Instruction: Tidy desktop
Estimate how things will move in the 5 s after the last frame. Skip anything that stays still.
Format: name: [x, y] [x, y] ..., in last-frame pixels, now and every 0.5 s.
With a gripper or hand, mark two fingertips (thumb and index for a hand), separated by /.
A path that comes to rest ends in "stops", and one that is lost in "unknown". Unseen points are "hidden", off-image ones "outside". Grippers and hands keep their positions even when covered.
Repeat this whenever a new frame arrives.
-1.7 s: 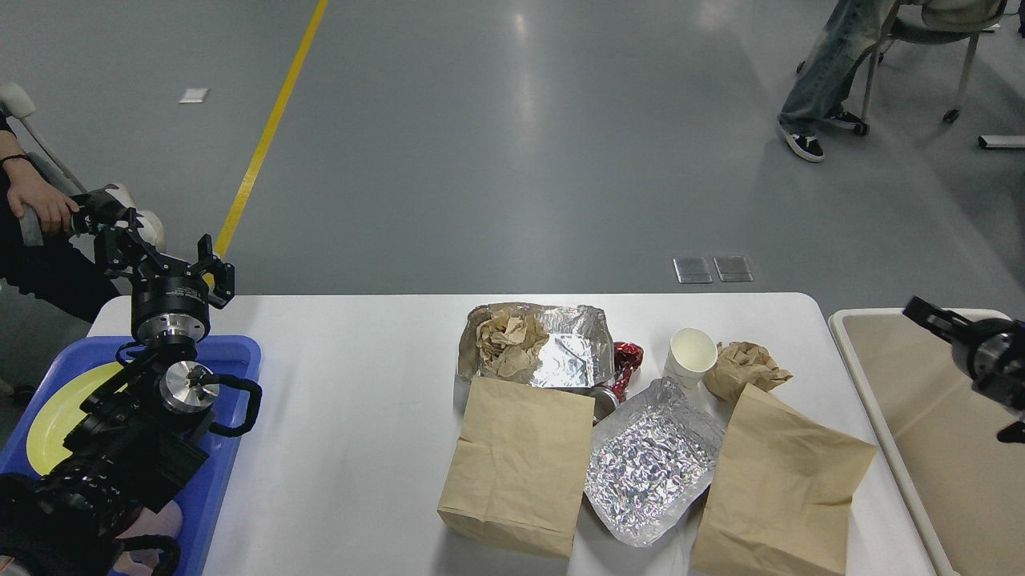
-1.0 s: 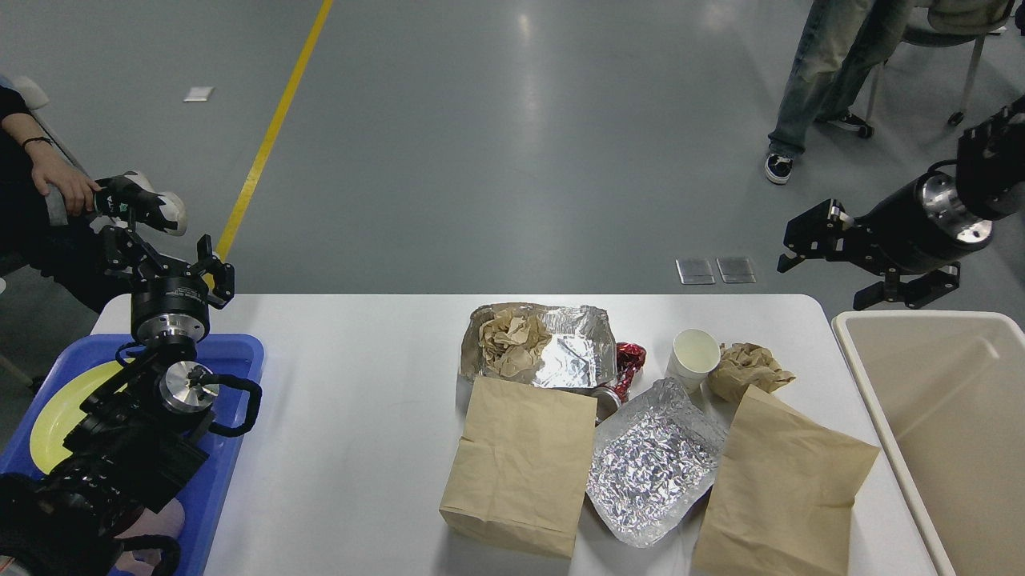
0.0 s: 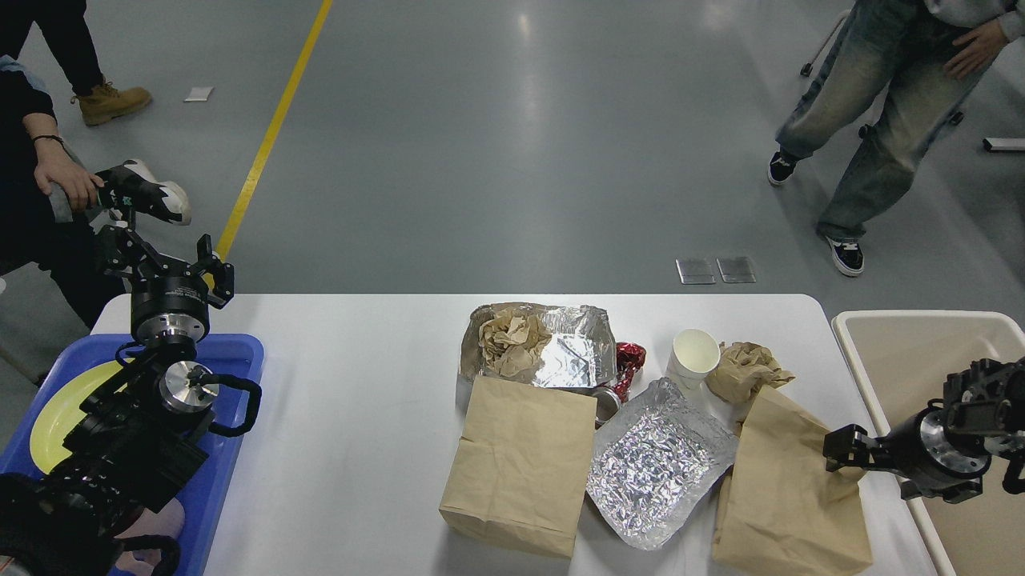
flat brown paper bag: [790, 486] [864, 451] [934, 406] [932, 245] [1012, 287] [1001, 493] [977, 541] stops
human hand on the left: [102, 182]/[95, 203] [100, 184]/[92, 205] [98, 186]/[90, 206] outside outside outside [51, 117]/[67, 130] [50, 123]/[66, 136] stops
robot's right gripper: [830, 460]/[893, 484] [926, 480]/[926, 480] [1009, 355]/[1009, 355] [1010, 172]/[1010, 172] outside outside [956, 268]/[1022, 301] [794, 294]/[861, 315] [746, 338]/[814, 369] [710, 426]/[765, 466] [706, 444]/[740, 470]

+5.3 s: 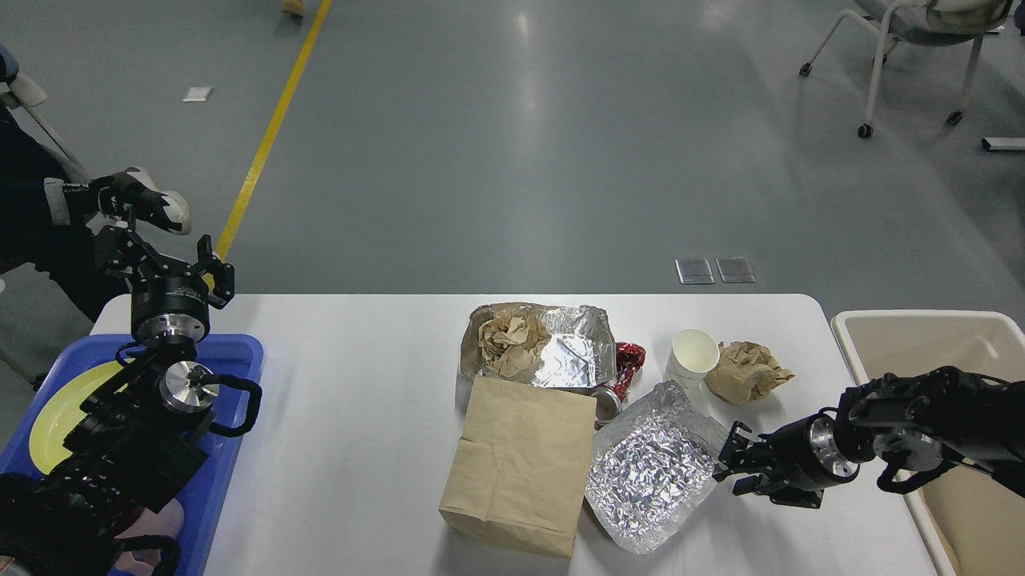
empty crinkled foil tray: [657, 467] [683, 459] [789, 411] [846, 249] [928, 223] [1001, 347] [953, 477] [941, 496] stops
human hand on the left: outside outside outside outside outside outside outside outside outside [19, 122]/[14, 141] [85, 183]/[76, 208]
robot's right gripper: [724, 471]/[727, 474] [758, 475]/[758, 475] [862, 453]/[862, 453] [910, 269]/[910, 269] [1004, 200]/[1004, 200] outside outside [895, 226]/[945, 266] [677, 201]/[736, 227] [666, 229]/[732, 255] [683, 327]/[737, 360]

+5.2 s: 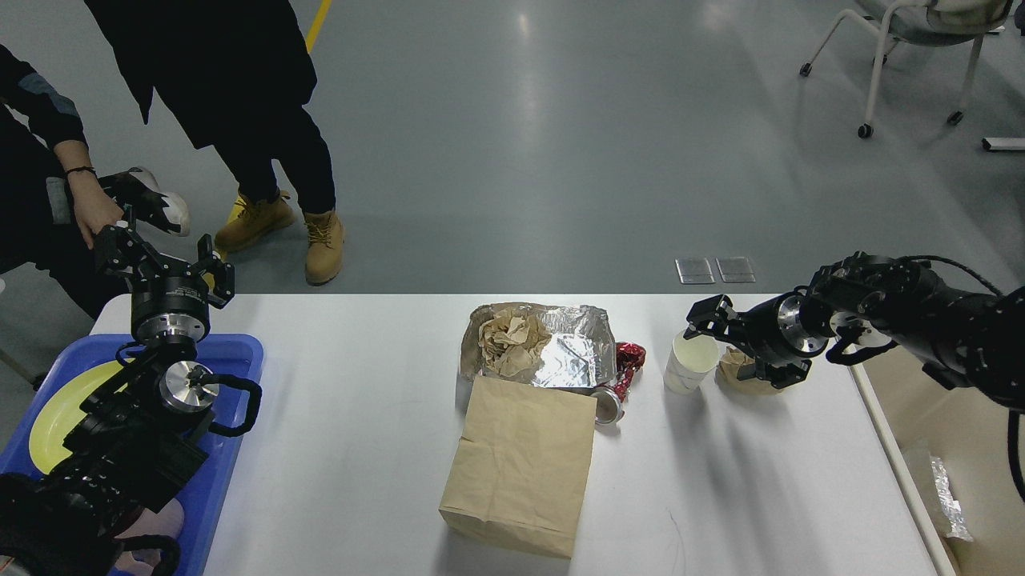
white paper cup: [690, 360] [689, 359] [687, 358] [712, 268] [779, 190] [888, 209] [999, 344] hidden hidden hidden hidden
human hand on the left: [120, 216]/[109, 243] [115, 223]/[103, 253] [115, 221]/[104, 248] [115, 221]/[104, 248] [117, 214]/[107, 239] [119, 170]/[113, 189] [115, 59]/[117, 72] outside outside outside outside
robot's right gripper: [690, 328]/[739, 364] [709, 353]/[741, 377] [708, 361]/[708, 361] [724, 314]/[724, 314] [778, 139]/[778, 139] [933, 221]/[933, 221] [1012, 379]/outside [957, 400]/[1011, 453] [840, 250]/[901, 288] [671, 267]/[744, 295] [580, 382]/[641, 413]

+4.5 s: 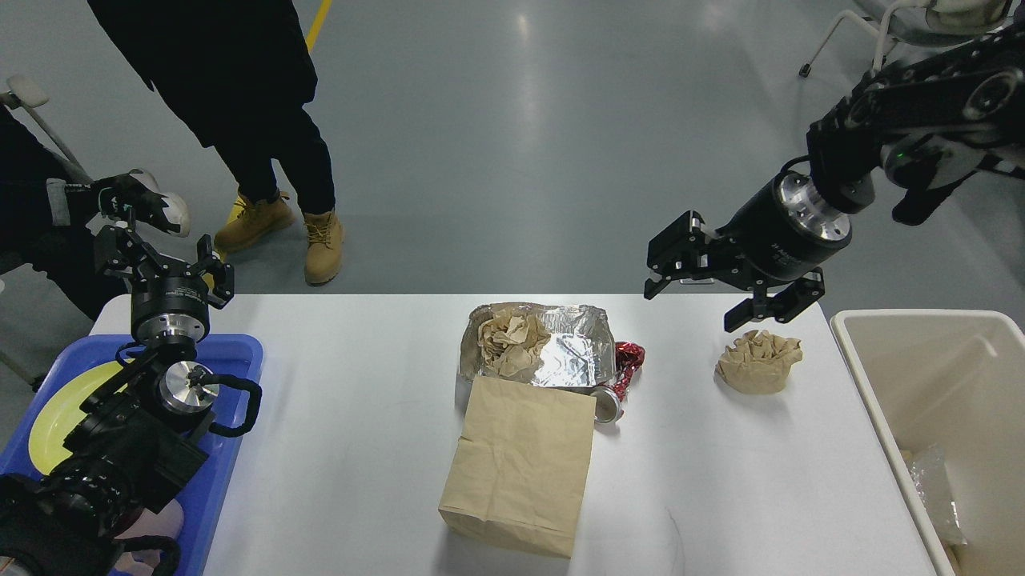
empty crinkled foil tray: [937, 498] [937, 498] [937, 498] [937, 498] [937, 498] [937, 498] [937, 498] [938, 500] [941, 509] [943, 525] hidden
boxy brown paper bag: [519, 466] [519, 466] [519, 466] [517, 466] [517, 467] [580, 427] [722, 324] [852, 286] [946, 442] [983, 514] [981, 518]
human hand on the left: outside outside outside outside outside outside outside [100, 204]/[89, 228] [104, 213]/[91, 237] [105, 195]/[92, 218] [93, 142]/[84, 164]
robot's right gripper: [664, 274]/[738, 302] [577, 385]/[638, 417] [556, 423]/[610, 460] [556, 435]/[581, 455] [567, 462]/[567, 462] [579, 414]/[579, 414] [659, 182]/[659, 182] [892, 195]/[892, 195] outside [993, 376]/outside [868, 209]/[923, 252]

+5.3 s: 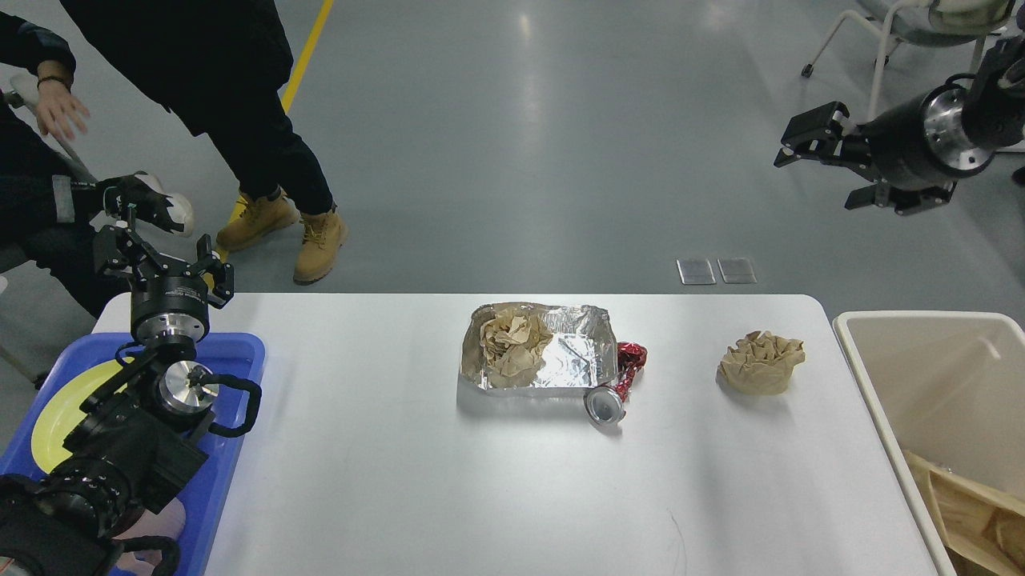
crumpled brown paper ball: [759, 363] [759, 363] [759, 363] [759, 364] [766, 359] [782, 201] [849, 225] [930, 381] [934, 459] hidden hidden
human hand on the left: [87, 112]/[80, 134] outside outside outside [106, 19]/[115, 29] [106, 127]/[103, 145] [85, 141]/[79, 161] [71, 116]/[61, 136] [58, 97]/[53, 116] [38, 66]/[49, 83] [108, 67]/[125, 77]
robot's right gripper: [783, 153]/[848, 192] [742, 296]/[804, 330] [740, 340]/[794, 373] [760, 351]/[790, 369] [774, 368]/[774, 368] [804, 217]/[804, 217] [968, 190]/[968, 190] [1011, 395]/outside [961, 348]/[1010, 401] [743, 224]/[801, 252] [576, 229]/[645, 238]

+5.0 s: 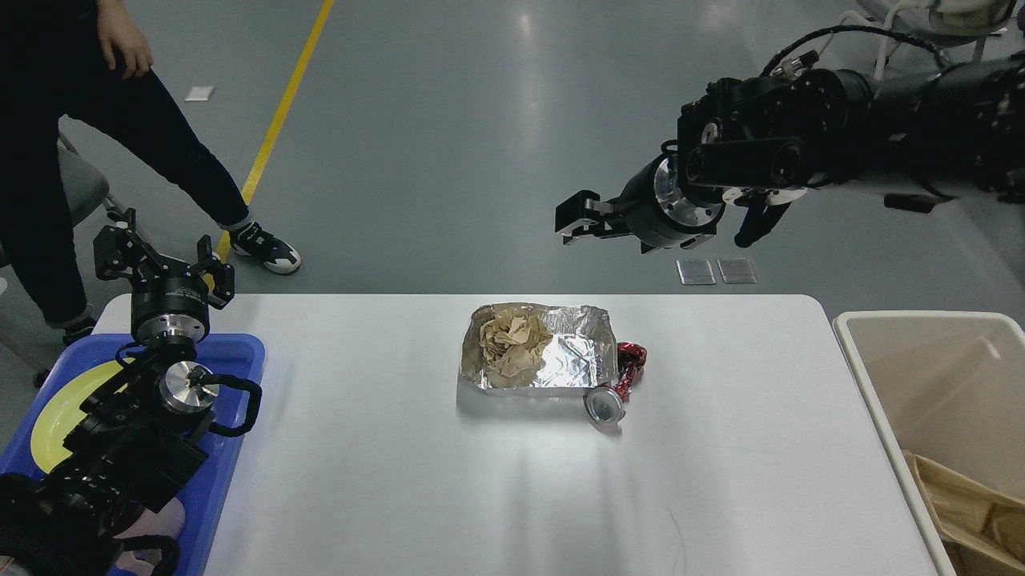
foil tray with crumpled napkins: [538, 347] [538, 347] [538, 347] [538, 347] [537, 347] [533, 347] [526, 350] [515, 332] [552, 282] [719, 217] [825, 224]
human hand on the left: [110, 67]/[128, 77] [14, 61]/[7, 72] [36, 58]/[31, 74] [55, 83]/[50, 101] [61, 106]/[59, 124] [71, 107]/[69, 127] [117, 84]/[113, 105] [190, 55]/[189, 76] [258, 37]/[262, 58] [284, 59]/[291, 79] [251, 93]/[256, 112]
human hand on the right: outside [173, 30]/[183, 46] [197, 32]/[207, 48] [210, 34]/[221, 48] [213, 31]/[225, 43] [228, 28]/[241, 40] [270, 23]/[282, 37] [308, 14]/[315, 29] [326, 9]/[324, 24] [349, 15]/[343, 24] [354, 19]/[362, 29]
robot's right gripper: [573, 229]/[643, 238] [541, 288]/[610, 293] [560, 335]/[619, 345] [571, 348]/[626, 359] [590, 356]/[617, 362] [601, 361]/[608, 363] [602, 370]/[602, 370] [588, 369]/[588, 369] [597, 298]/[597, 298] [730, 203]/[730, 203] [961, 326]/[961, 326]

